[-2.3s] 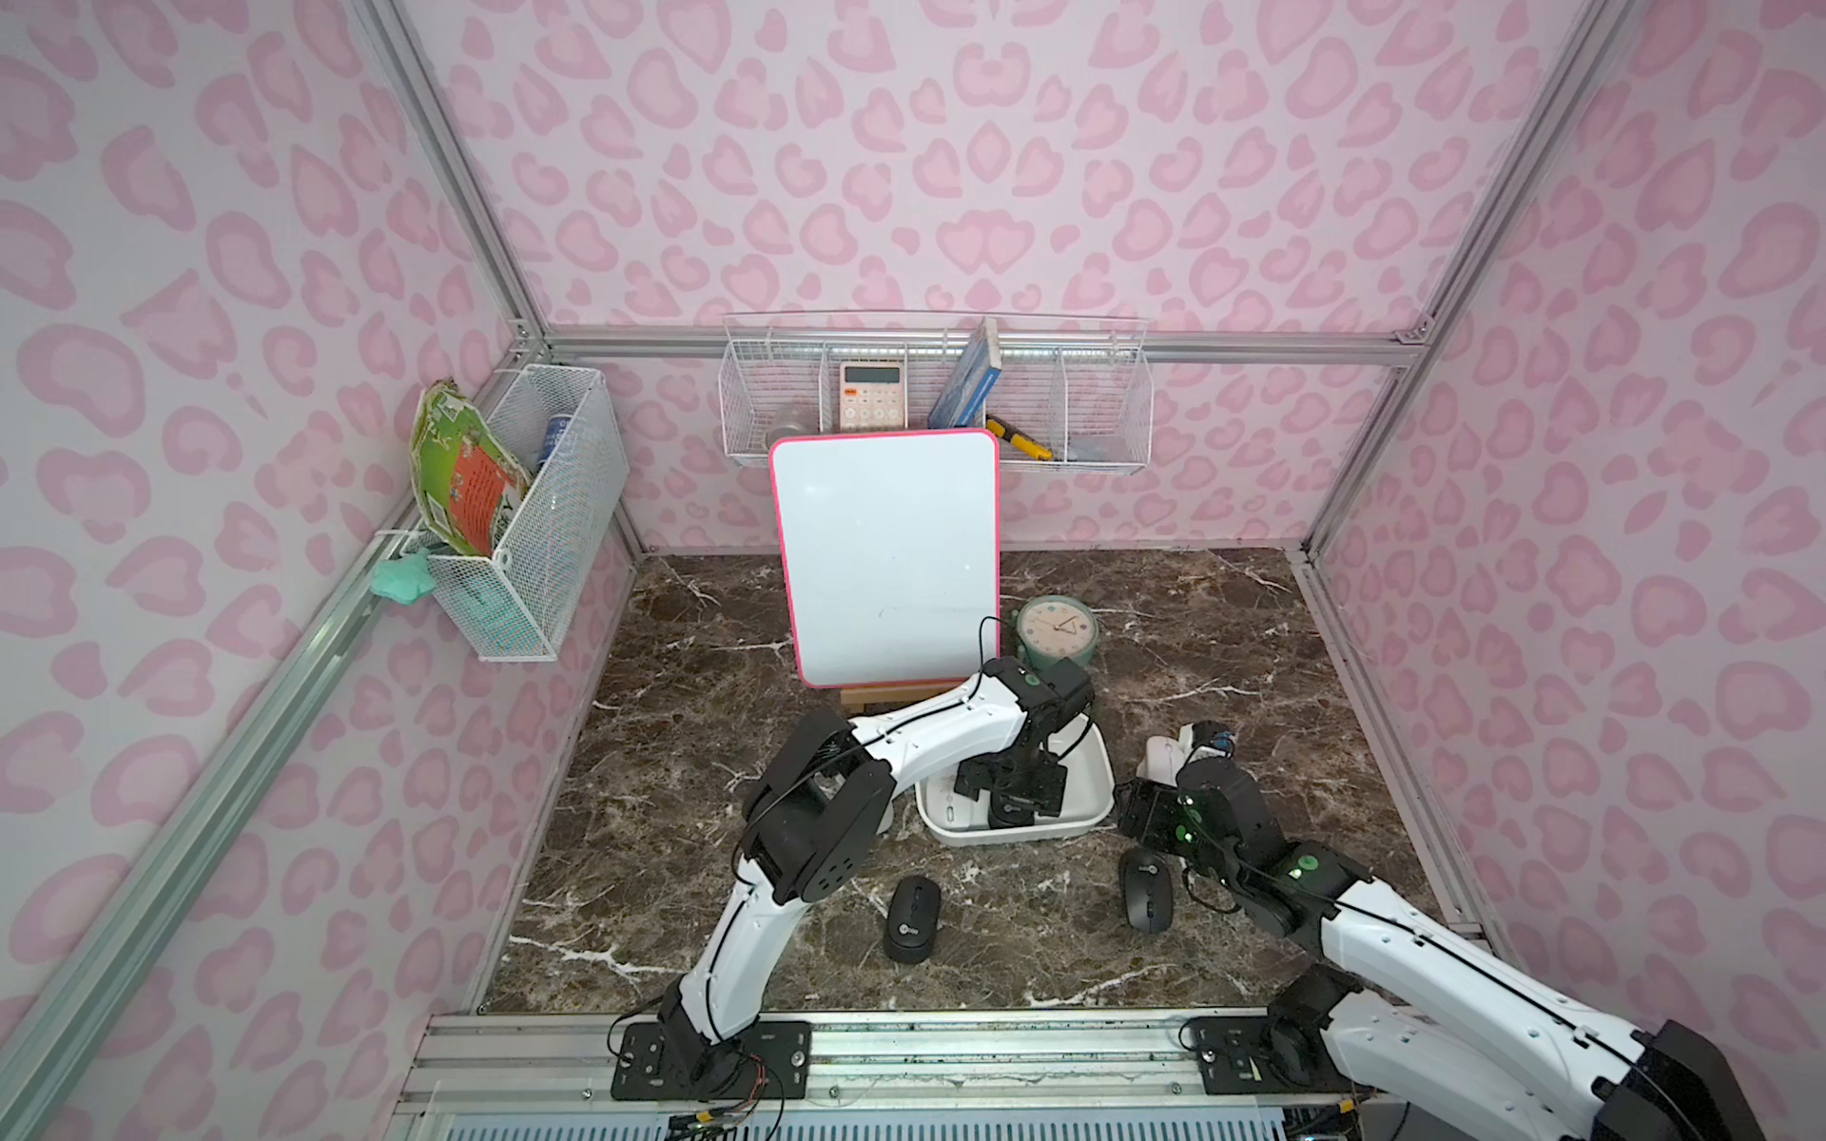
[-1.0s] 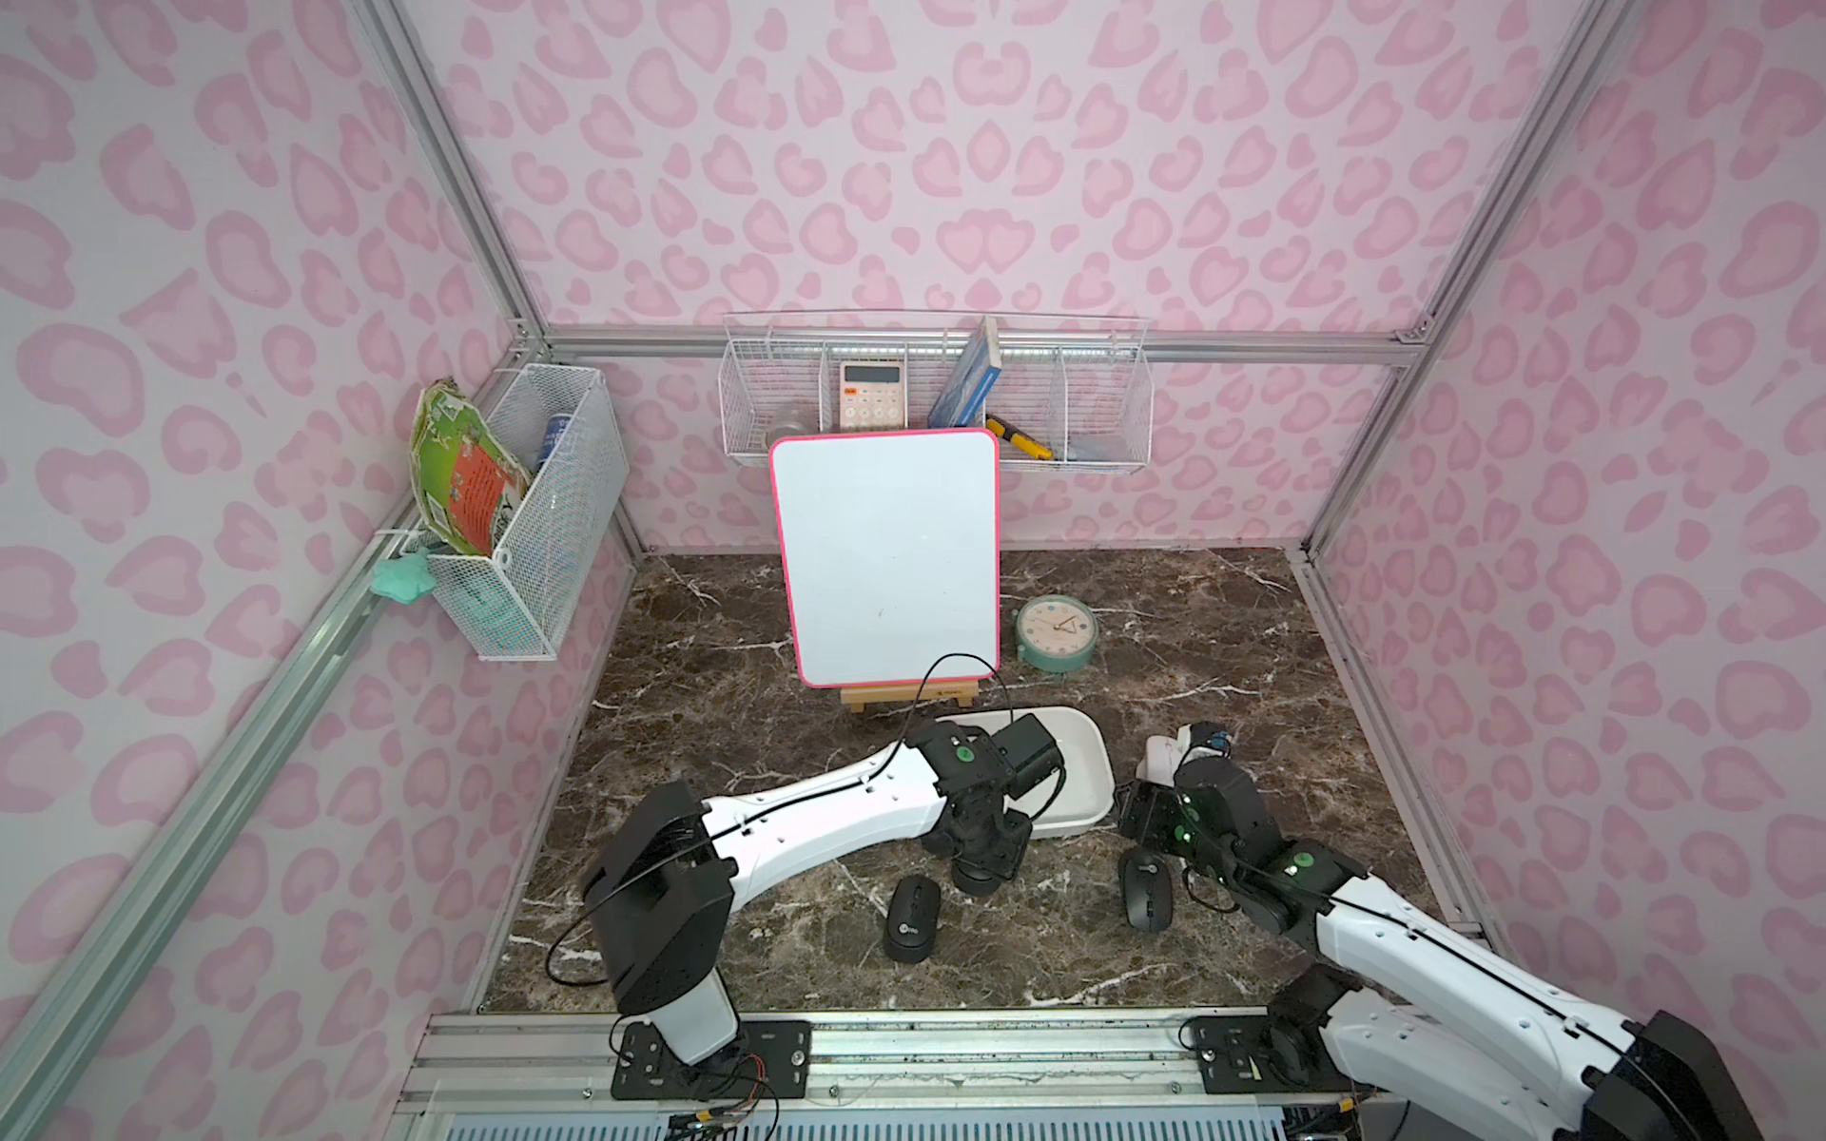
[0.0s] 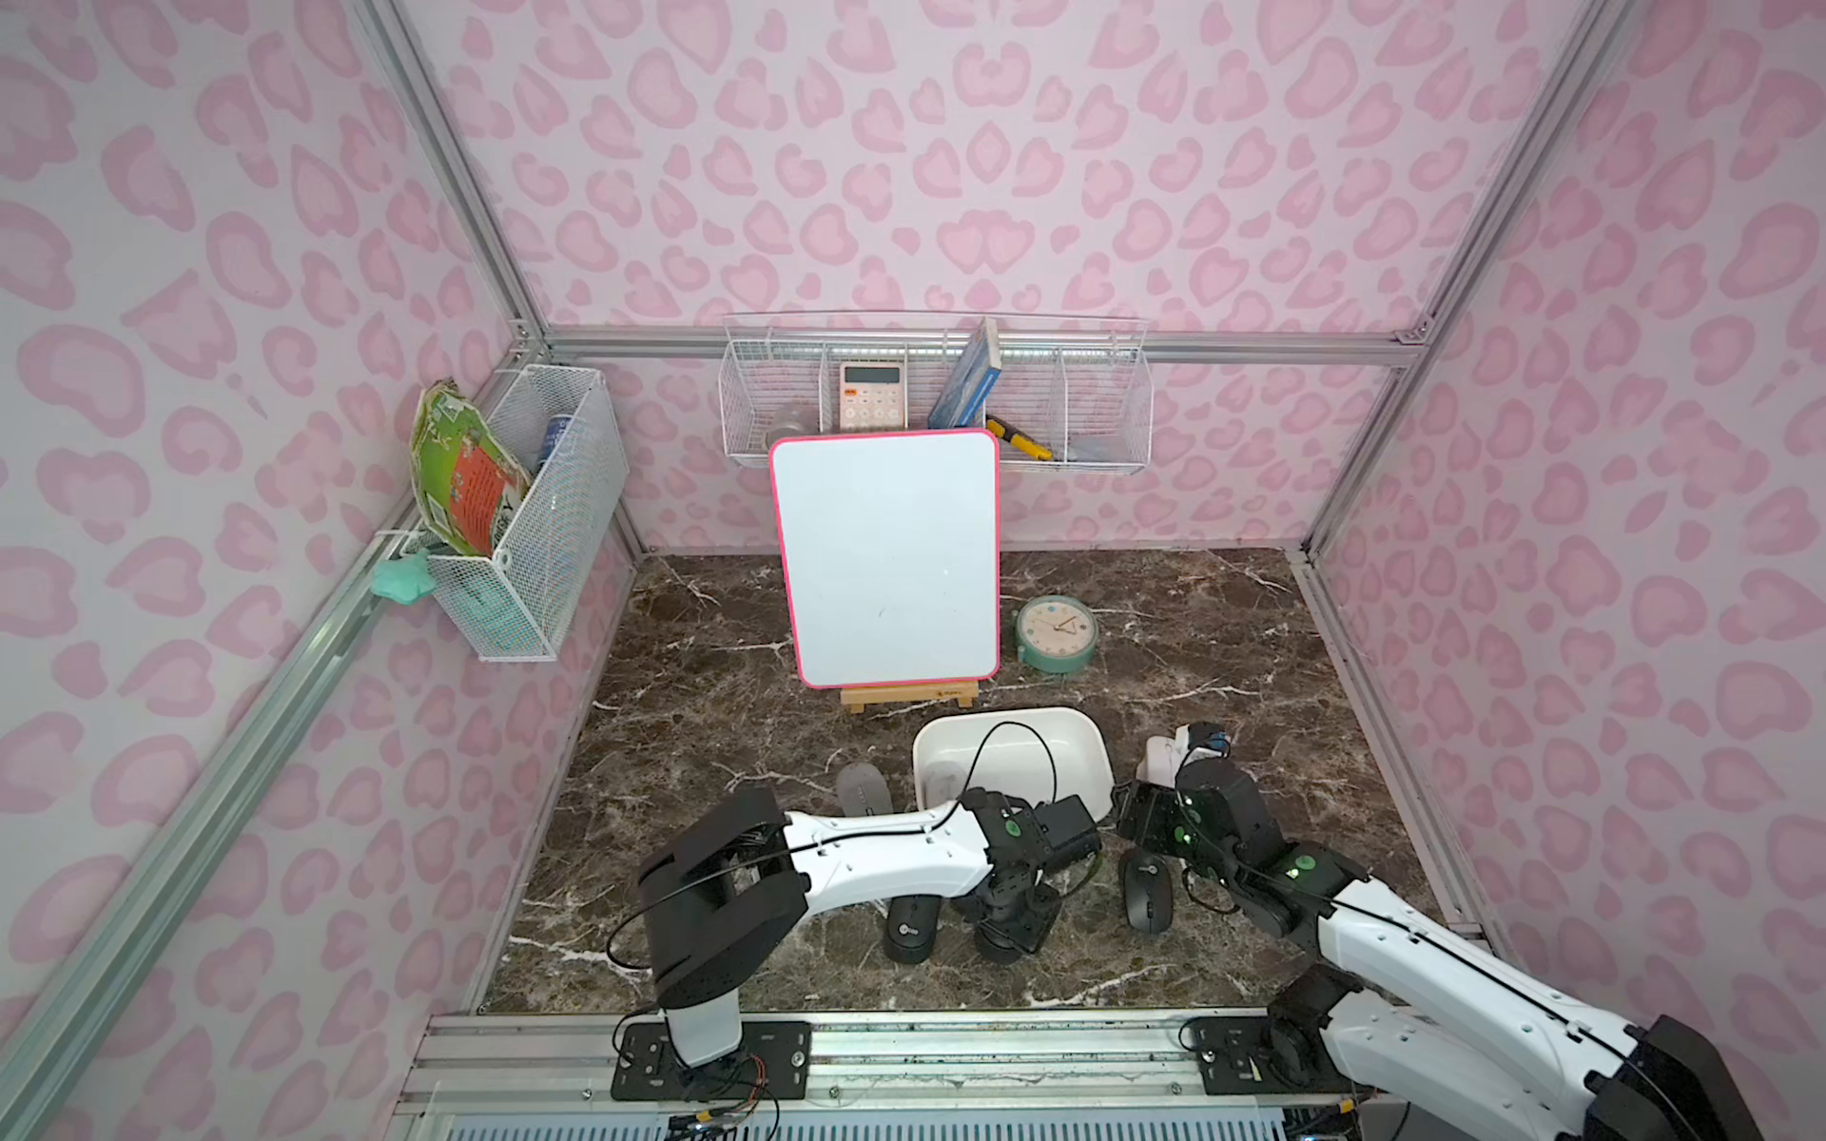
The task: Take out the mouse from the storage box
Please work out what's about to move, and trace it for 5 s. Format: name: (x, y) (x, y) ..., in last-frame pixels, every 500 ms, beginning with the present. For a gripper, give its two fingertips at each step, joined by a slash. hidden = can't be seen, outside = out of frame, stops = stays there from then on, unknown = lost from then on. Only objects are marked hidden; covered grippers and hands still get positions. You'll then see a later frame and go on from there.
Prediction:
robot's left gripper: (993, 910)/(1037, 936) (972, 885)/(1032, 918) (872, 803)/(939, 810) (798, 799)/(864, 783) (774, 807)/(840, 784) stops
robot's right gripper: (1114, 791)/(1168, 804) (1112, 784)/(1166, 796) (1080, 764)/(1135, 770) (1004, 777)/(1058, 767) (953, 789)/(1003, 772) (941, 797)/(986, 781) (965, 787)/(1011, 772) (941, 774)/(993, 756) (940, 790)/(988, 772) (962, 783)/(996, 772) (966, 771)/(1005, 759)

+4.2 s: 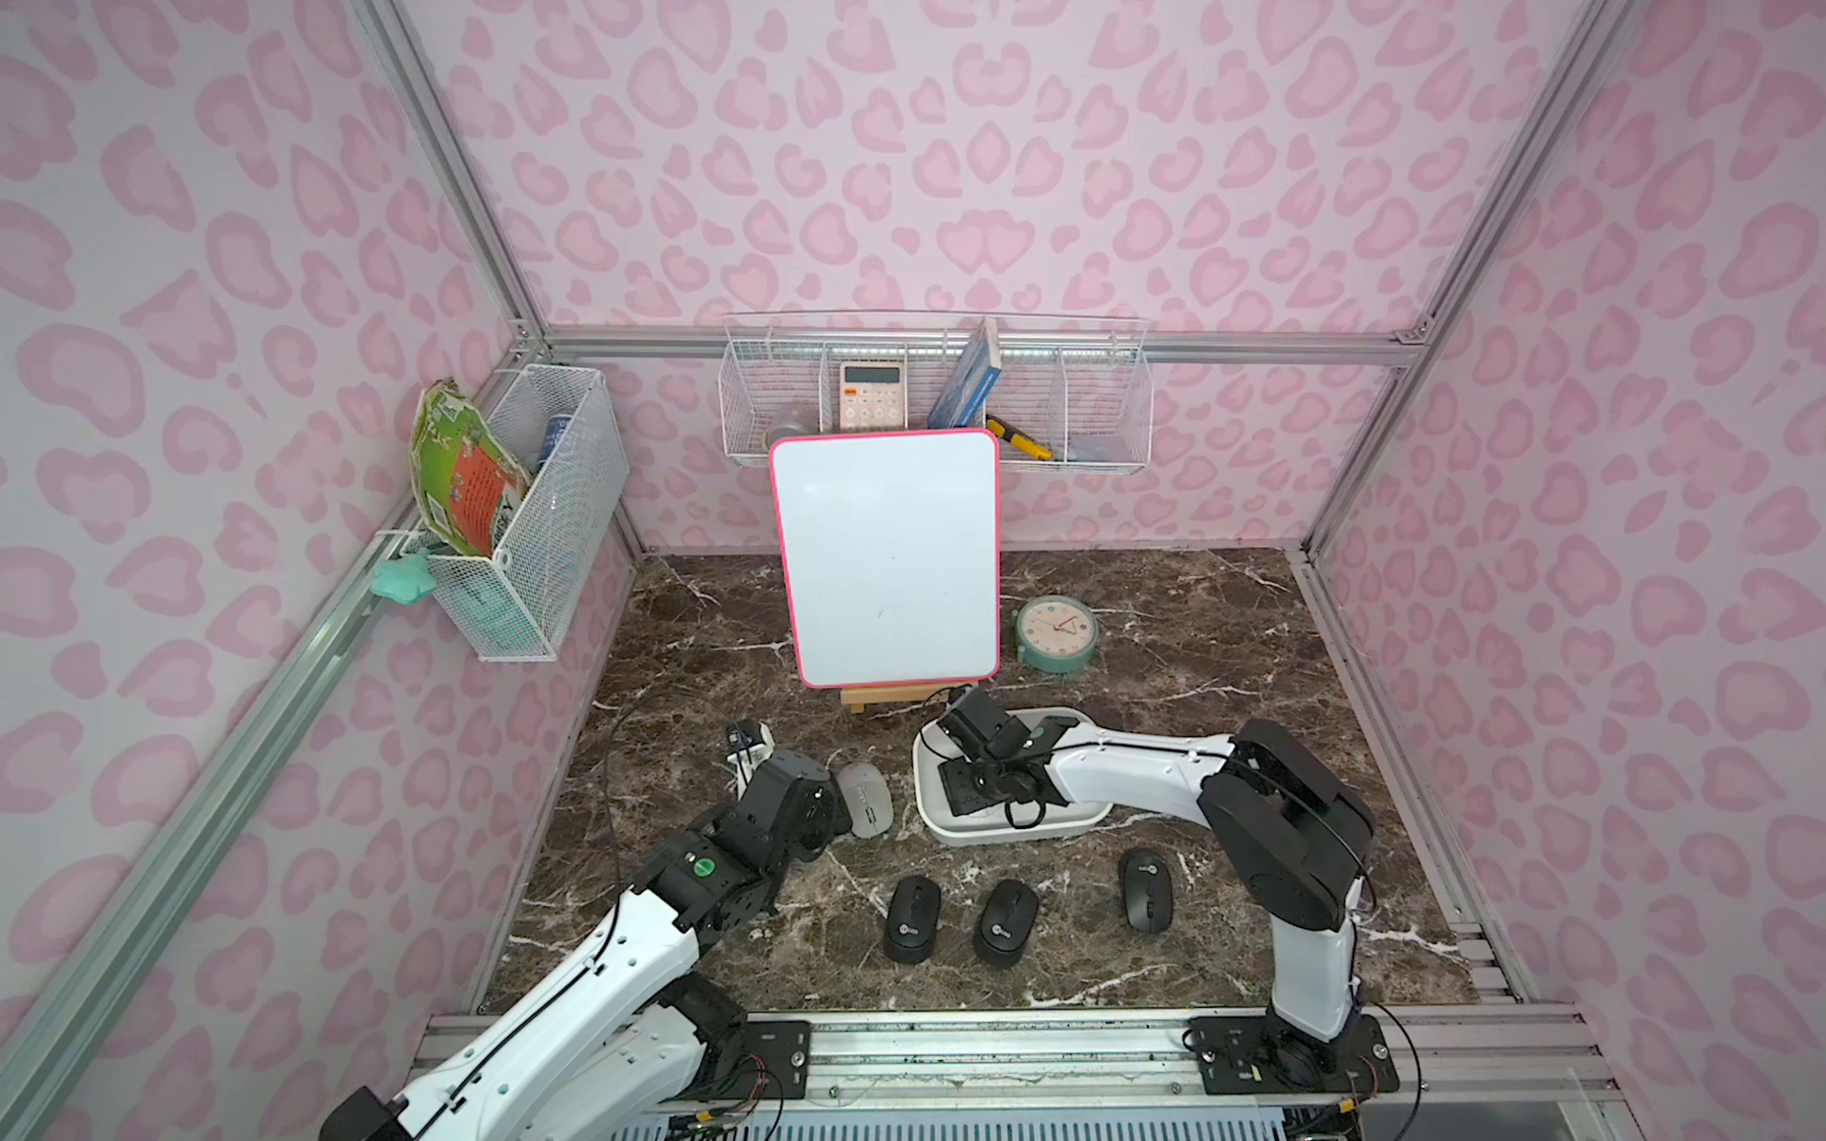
white computer mouse: hidden hidden hidden hidden (1073, 856) (1080, 885) (1077, 907) stops
robot's left gripper: (768, 810)/(835, 784) (770, 812)/(837, 787) (771, 810)/(839, 785) (776, 808)/(844, 784) (777, 807)/(844, 782) (781, 798)/(848, 772) (777, 802)/(844, 774) (772, 805)/(840, 775) (771, 809)/(839, 780) (756, 793)/(825, 767) (771, 708)/(843, 686)
robot's right gripper: (950, 787)/(991, 772) (962, 783)/(1000, 771) (982, 763)/(1022, 753) (1022, 793)/(1064, 783) (1046, 849)/(1086, 836) (1067, 901)/(1108, 892) (1061, 913)/(1102, 904) (1046, 910)/(1099, 898) (1054, 879)/(1109, 869) (1141, 790)/(1207, 800) (1159, 732)/(1234, 743)

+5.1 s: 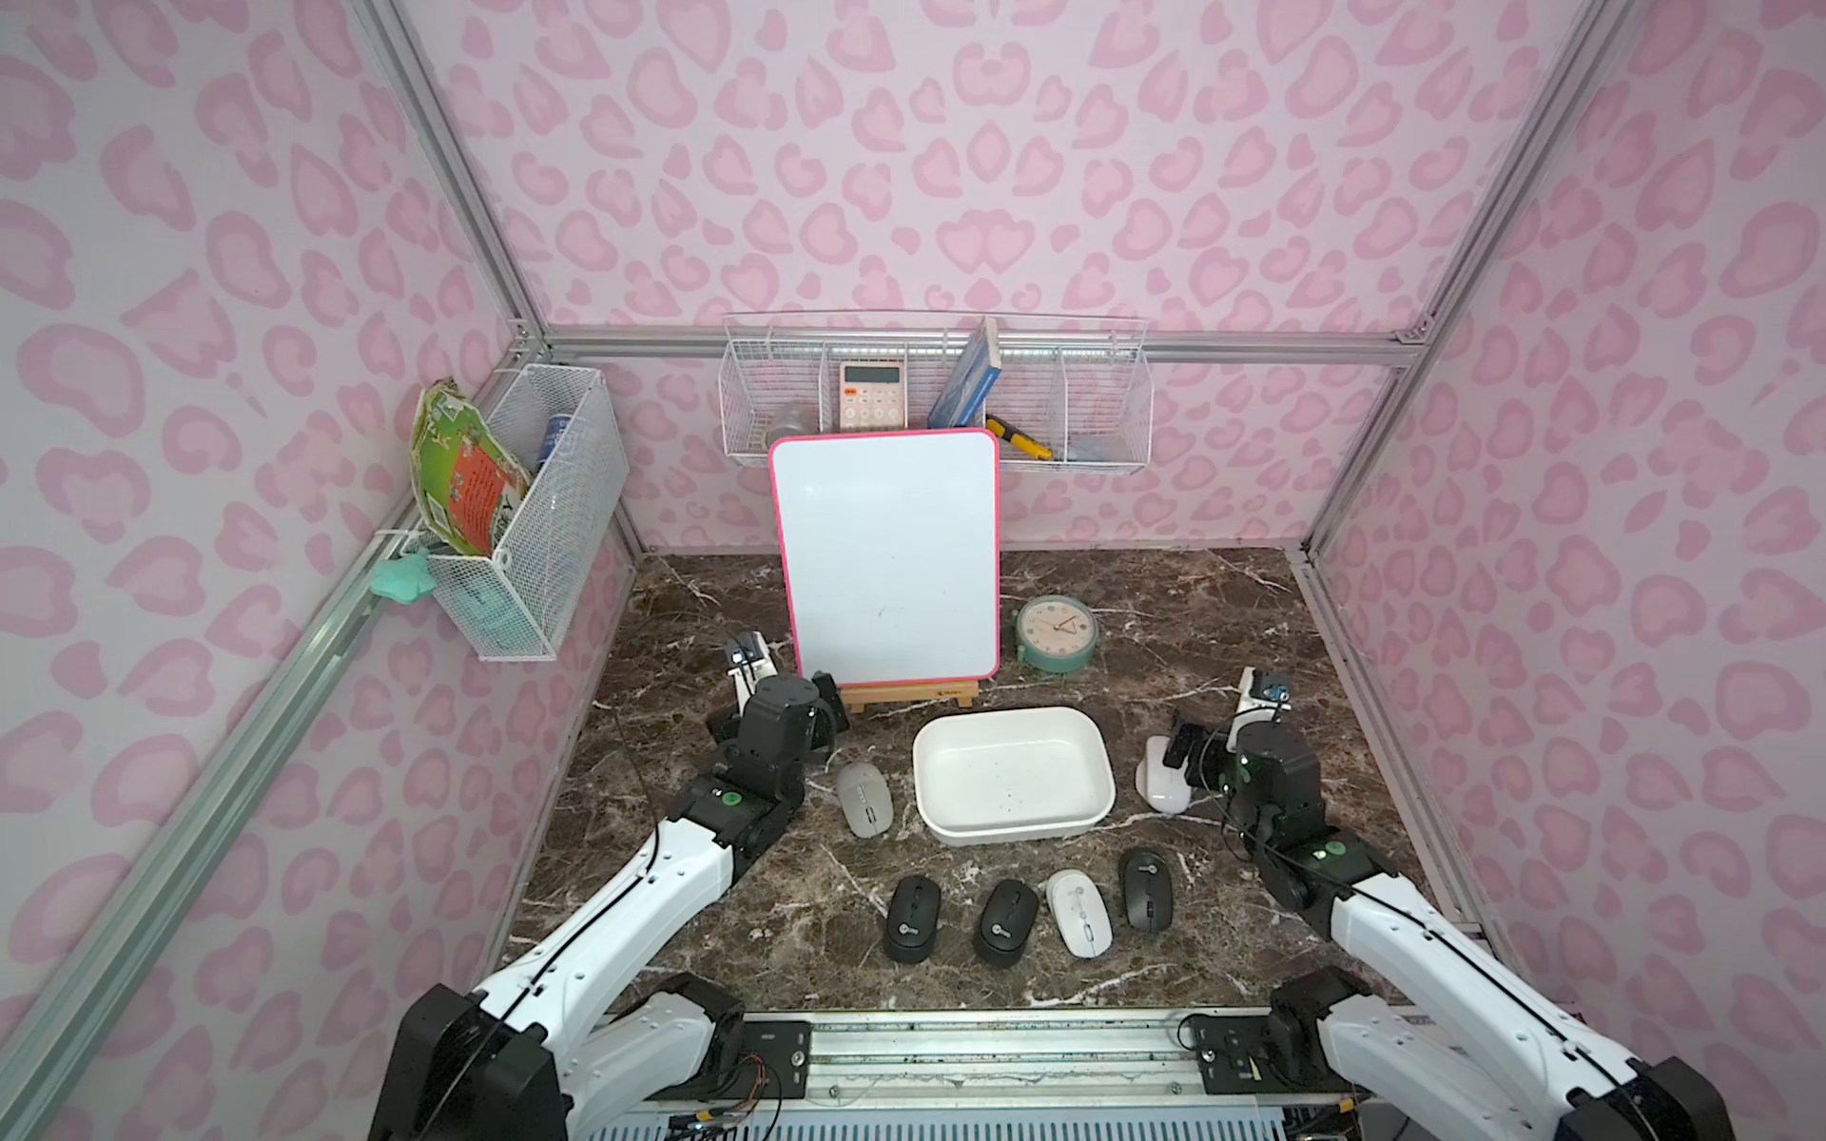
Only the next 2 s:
robot's left gripper: (749, 701)/(821, 676) (651, 721)/(725, 689) (643, 746)/(713, 715) (667, 716)/(734, 692) (672, 721)/(739, 699)
robot's right gripper: (1177, 712)/(1254, 726) (1208, 693)/(1288, 706) (1217, 697)/(1299, 708) (1230, 694)/(1311, 707) (1216, 694)/(1293, 700)

